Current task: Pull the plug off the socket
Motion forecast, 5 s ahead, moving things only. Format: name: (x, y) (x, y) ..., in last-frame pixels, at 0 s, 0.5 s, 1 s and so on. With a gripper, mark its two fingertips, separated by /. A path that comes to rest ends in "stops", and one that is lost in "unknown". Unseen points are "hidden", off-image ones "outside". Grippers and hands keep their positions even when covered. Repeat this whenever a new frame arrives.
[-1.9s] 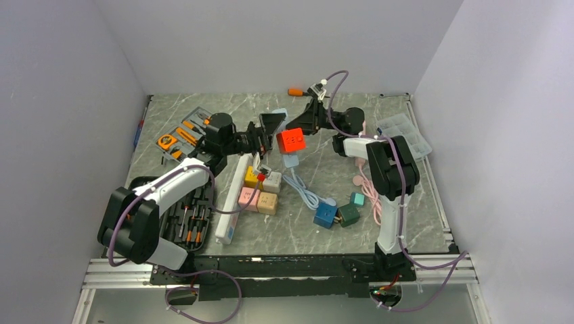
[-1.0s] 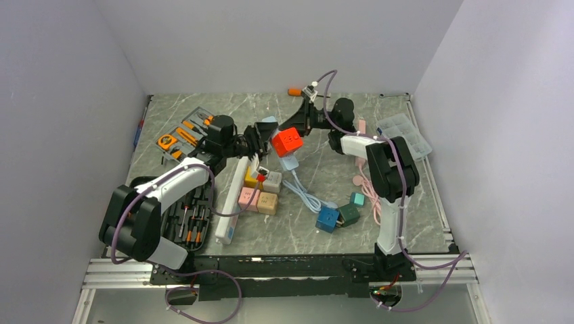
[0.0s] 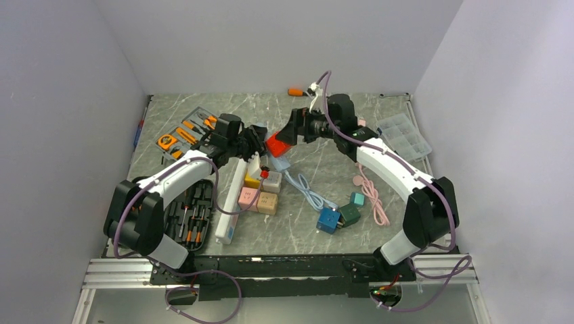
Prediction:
red cube adapter: (279, 144) (279, 145) (279, 145) (282, 146) (303, 130) (326, 137) (346, 156) (350, 169) (351, 177) (352, 182) (352, 183)
light blue power strip: (273, 148) (273, 148) (273, 148) (276, 149) (270, 153) (295, 128) (303, 126) (302, 132) (301, 134) stops
robot's left gripper: (266, 131)/(262, 135) (266, 128)/(263, 133) (265, 133)/(262, 137) (268, 132)/(264, 136) (263, 136)/(259, 140) (289, 114)/(285, 117) (298, 110)/(294, 113) (305, 117)/(291, 128) (303, 100)/(287, 117) (268, 106)/(267, 133) (230, 163)/(241, 184)
robot's right gripper: (276, 136)/(293, 131) (269, 145)/(285, 140) (268, 147)/(279, 144) (273, 146)/(284, 143) (294, 128)/(306, 126) (313, 134)/(328, 134) (339, 149)/(355, 153) (342, 163)/(357, 168) (343, 172)/(358, 177) (343, 171)/(365, 179) (324, 142)/(351, 146)

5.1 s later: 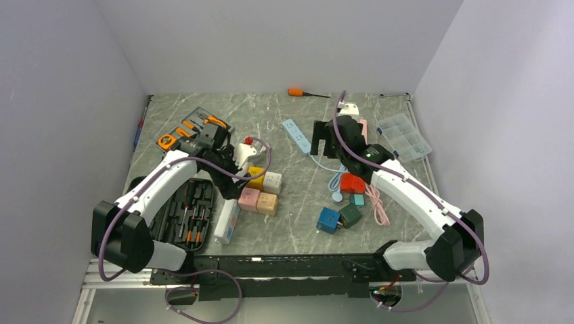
long white power strip: (234, 199) (234, 199) (238, 192) (240, 187) (240, 187) (240, 187) (240, 183) (239, 171) (237, 172) stops
yellow cube adapter: (255, 177) (255, 177) (262, 175) (268, 174) (268, 174) (268, 174) (269, 172) (271, 169) (269, 171) stops
pink cube adapter: (249, 199) (249, 199) (252, 195) (255, 192) (255, 192) (255, 192) (254, 190) (252, 183) stops
robot's left gripper: (229, 177)/(240, 197) (227, 193)/(238, 212) (232, 194)/(240, 206) (238, 164)/(249, 183) (213, 141)/(229, 153) (218, 182)/(233, 195) (230, 199)/(236, 205) (226, 179)/(231, 184) stops
robot's right gripper: (314, 143)/(342, 144) (309, 143)/(336, 143) (304, 147)/(330, 146) (303, 154)/(328, 153) (299, 151)/(321, 153) (292, 153)/(315, 152) (295, 155)/(318, 155) (291, 158)/(313, 156) (272, 166)/(294, 161) (261, 174)/(281, 166) (261, 180)/(278, 172)

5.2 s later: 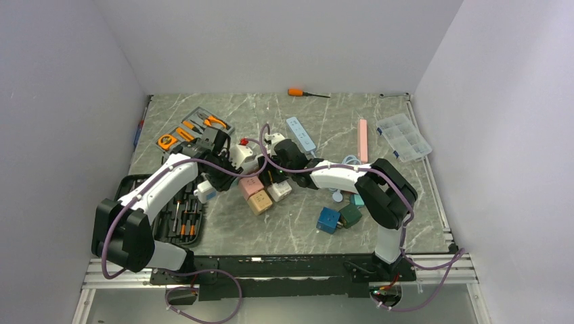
yellow cube adapter: (269, 175) (274, 174) (282, 183) (285, 184) stops
white cube adapter: (279, 190) (282, 189) (292, 199) stops
pink cube adapter: (250, 187) (255, 184) (245, 174) stops
tan cube adapter: (260, 202) (263, 200) (255, 188) stops
robot's left gripper: (224, 182)/(229, 188) (227, 178)/(231, 184) (218, 172)/(223, 178) stops
robot's right gripper: (260, 179)/(273, 172) (264, 178)/(277, 172) (274, 186)/(288, 180) (275, 188)/(295, 180) (258, 160)/(280, 151) (243, 175)/(261, 162) (237, 178)/(255, 165) (232, 181)/(249, 168) (232, 178)/(245, 169) (234, 183)/(249, 171) (236, 186)/(252, 175)

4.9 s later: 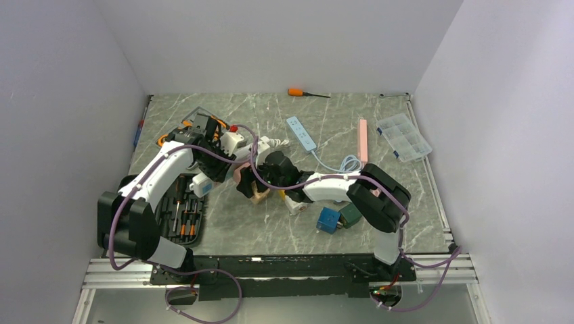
long white power strip: (230, 167) (230, 167) (233, 167) (234, 166) (222, 156) (223, 143) (240, 126) (259, 128) (278, 139) (283, 141) (283, 141)
pink cube adapter: (246, 177) (248, 178) (251, 179) (260, 190) (263, 201) (260, 207) (258, 211) stops
tan cube adapter: (257, 192) (259, 192) (262, 193) (273, 203) (277, 214) (275, 218) (274, 222) stops
robot's left gripper: (219, 175)/(224, 180) (221, 175)/(226, 180) (220, 175)/(226, 180) (230, 179)/(235, 184) (202, 159)/(208, 164) (209, 157)/(215, 162) (223, 137)/(229, 143) (253, 142)/(257, 148) (268, 147)/(271, 153) (257, 144)/(267, 161) (216, 120)/(233, 134)
robot's right gripper: (237, 189)/(252, 177) (234, 181)/(248, 171) (237, 181)/(250, 172) (249, 187)/(261, 179) (254, 209)/(265, 198) (249, 219)/(261, 204) (245, 206)/(261, 184) (292, 166)/(313, 153) (310, 157)/(333, 154) stops

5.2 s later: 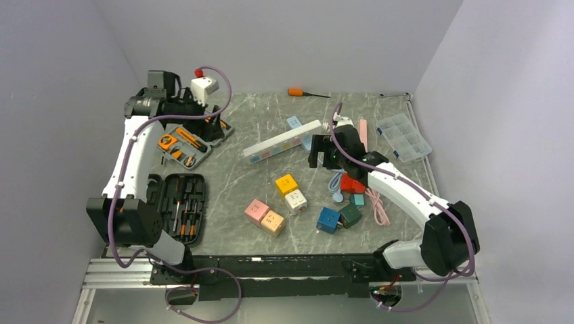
yellow cube adapter: (287, 185) (287, 185) (287, 185) (285, 185) (284, 185) (278, 184) (273, 183) (280, 190) (289, 197) stops
white cube adapter: (296, 201) (296, 201) (296, 201) (294, 201) (292, 201) (283, 200) (274, 199) (273, 195) stops
robot's left gripper: (207, 122)/(225, 135) (202, 154)/(217, 163) (201, 159)/(216, 171) (200, 161)/(215, 173) (199, 162)/(214, 174) stops
robot's right gripper: (309, 159)/(333, 159) (293, 180)/(318, 174) (292, 194)/(317, 185) (289, 203)/(312, 192) (280, 207)/(300, 197) (258, 199)/(277, 189) (260, 178)/(278, 168) (269, 171)/(286, 163) (290, 179)/(308, 173) (281, 181)/(305, 171) (281, 202)/(301, 187)

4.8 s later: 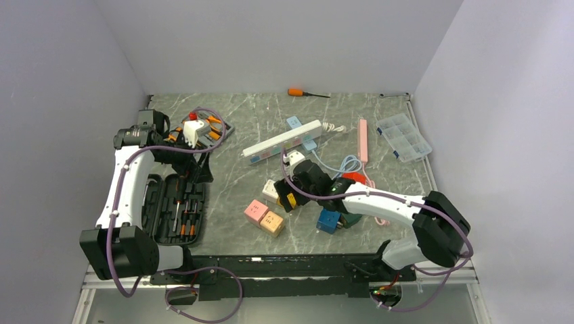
yellow cube adapter: (289, 199) (288, 199) (287, 200) (255, 201) (224, 203) (214, 204) (216, 207) (225, 209) (240, 206) (253, 201) (261, 204)
white cube adapter: (273, 191) (273, 191) (273, 191) (253, 189) (233, 188) (228, 191) (227, 192) (229, 192) (242, 190) (266, 189) (276, 197)
pink cube adapter: (257, 212) (257, 212) (257, 212) (252, 219) (248, 225) stops
robot's left gripper: (198, 165)/(213, 179) (197, 164)/(212, 178) (194, 160)/(211, 175) (192, 157)/(210, 172) (194, 148)/(211, 171) (196, 156)/(212, 178) (180, 181)/(195, 200) (195, 185)/(208, 206) (219, 185)/(229, 205) (235, 178)/(247, 193) (229, 184)/(242, 199)
robot's right gripper: (281, 201)/(302, 187) (279, 203)/(299, 189) (279, 203)/(295, 192) (276, 197)/(290, 188) (269, 181)/(284, 171) (272, 185)/(293, 173) (275, 187)/(290, 178) (283, 193)/(299, 186) (283, 194)/(300, 187) (284, 197)/(307, 189) (284, 201)/(297, 196)

